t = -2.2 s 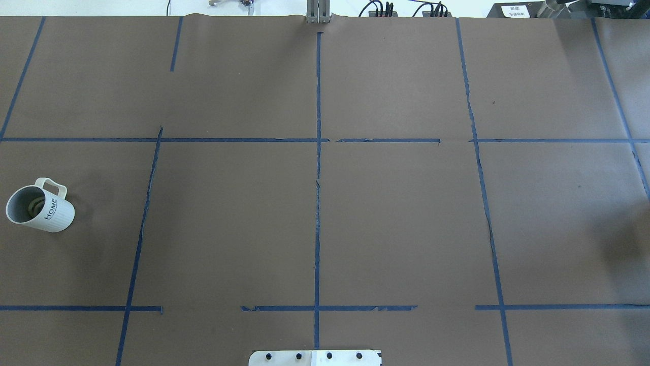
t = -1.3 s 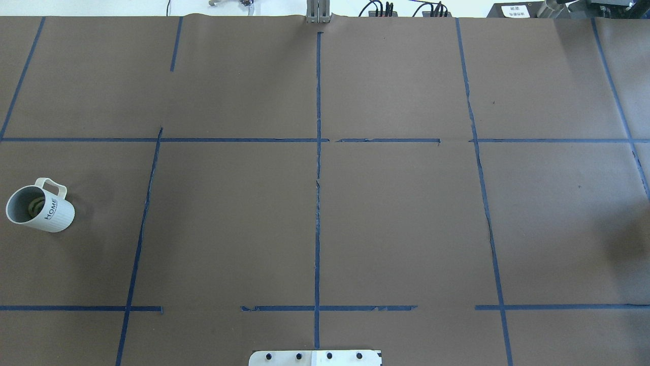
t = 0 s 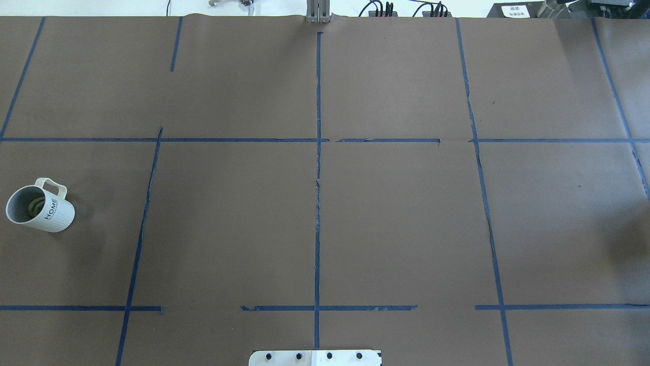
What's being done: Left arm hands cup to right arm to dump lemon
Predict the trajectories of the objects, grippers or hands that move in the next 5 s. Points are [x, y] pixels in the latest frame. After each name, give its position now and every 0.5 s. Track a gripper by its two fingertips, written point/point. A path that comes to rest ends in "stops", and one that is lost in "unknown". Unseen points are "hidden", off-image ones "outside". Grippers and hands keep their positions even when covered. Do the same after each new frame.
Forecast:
white mug: [41, 207] [41, 207] [41, 207] [50, 201] [104, 170] [183, 149] [240, 148] [272, 135] [301, 141] [317, 156] [333, 175]
lemon slices: [39, 207] [39, 207] [39, 207] [48, 201] [101, 169] [180, 148] [237, 146] [269, 133] [298, 140] [314, 155] [330, 174]
robot's left gripper: outside outside/[5, 199] outside/[31, 215] [14, 216]/[31, 217] [83, 175]/[85, 175] [164, 156]/[166, 156] [220, 156]/[222, 155] [254, 142]/[256, 141] [283, 153]/[285, 152] [297, 168]/[298, 167] [313, 186]/[315, 185]
robot's right gripper: outside outside outside outside [588, 169]/[619, 155] [488, 158]/[520, 143] [402, 157]/[438, 140] [346, 179]/[388, 159] [328, 201]/[374, 179] [326, 211]/[371, 189] [321, 220]/[366, 196]

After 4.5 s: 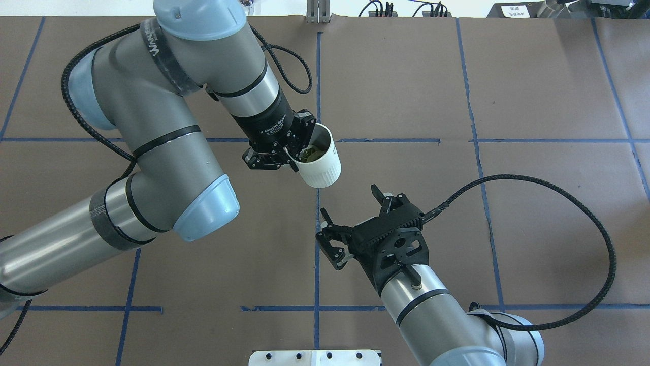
white mug: [317, 156] [333, 175] [339, 185] [340, 189] [340, 192] [340, 194] [338, 195] [338, 196] [363, 186] [430, 157] [512, 122]
lemon slices: [314, 155] [330, 174] [337, 184] [338, 189] [337, 192] [337, 193] [338, 196] [340, 198] [363, 190] [428, 161] hidden
robot's left gripper: [297, 168]/[298, 167] [313, 186]/[315, 185] [319, 199]/[321, 197] [319, 203]/[321, 202] [319, 207]/[321, 205] [320, 209]/[322, 208] [319, 212]/[322, 210] [304, 223]/[330, 204] [270, 224]/[317, 189] [257, 217]/[303, 182] [255, 218]/[300, 183]
robot's right gripper: [326, 211]/[371, 189] [321, 220]/[366, 196] [320, 221]/[364, 196] [321, 220]/[364, 195] [320, 221]/[363, 196] [319, 221]/[362, 196] [320, 219]/[360, 196] [324, 217]/[361, 196] [338, 215]/[375, 195] [412, 179]/[452, 162] [481, 142]/[523, 135]

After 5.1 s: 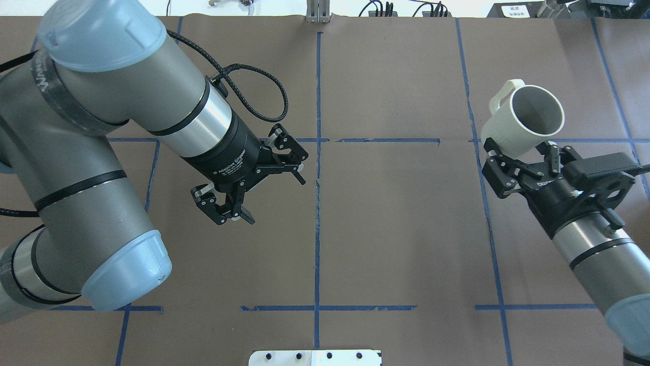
white mug: [522, 119] [592, 103] [646, 110] hidden hidden hidden hidden hidden hidden hidden hidden
robot's left gripper: [255, 218]/[300, 183] [254, 219]/[300, 183] [256, 220]/[302, 184] [257, 220]/[303, 184] [257, 220]/[304, 184] [257, 220]/[304, 184] [254, 217]/[300, 181] [248, 213]/[294, 177] stops
robot's right gripper: [489, 140]/[531, 134] [556, 120]/[591, 124] [634, 121]/outside outside outside outside outside outside outside outside outside

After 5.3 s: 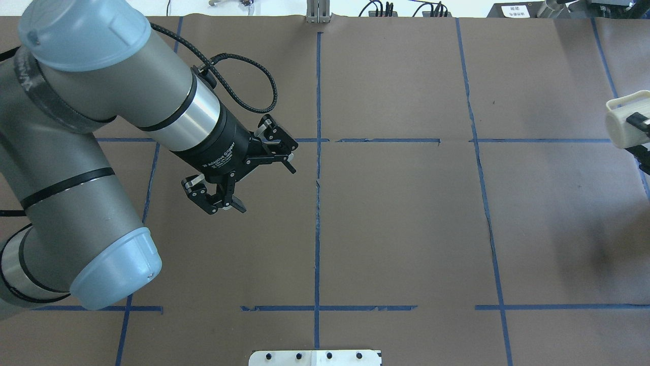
white mug: [636, 119] [553, 101] [459, 111] [370, 139] [351, 154] [349, 158] [348, 158] [347, 157] [330, 153] [240, 165] [131, 181]
robot's left gripper: [246, 207]/[290, 172] [253, 198]/[297, 163] [281, 180]/[323, 147] [301, 162]/[346, 134] [306, 163]/[350, 138] [306, 170]/[346, 149] [324, 166]/[332, 162] [327, 165]/[330, 163] [315, 160]/[317, 159] [211, 173]/[214, 173] [103, 183]/[105, 183]
robot's right gripper: [635, 114]/[629, 137] [538, 107]/[556, 116] [418, 128]/[448, 125] [348, 158]/[384, 148] [335, 170]/[371, 158] [334, 171]/[370, 158] [333, 171]/[369, 159] [329, 174]/[368, 160] [334, 179]/[375, 164] [349, 173]/[387, 157] [402, 133]/[439, 117]

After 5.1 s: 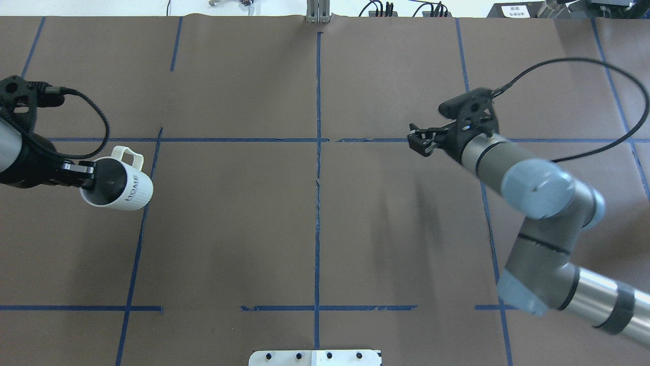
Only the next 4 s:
white mug: [118, 183] [58, 185] [44, 188] [45, 192] stops
robot's left gripper: [92, 185]/[94, 185] [30, 186]/[32, 186] [20, 191]/[22, 191] [20, 200]/[26, 199] outside/[17, 169] outside outside outside outside
robot's right gripper: [414, 126]/[451, 110] [528, 102]/[566, 87] [624, 122]/outside [637, 139]/outside outside outside outside outside outside

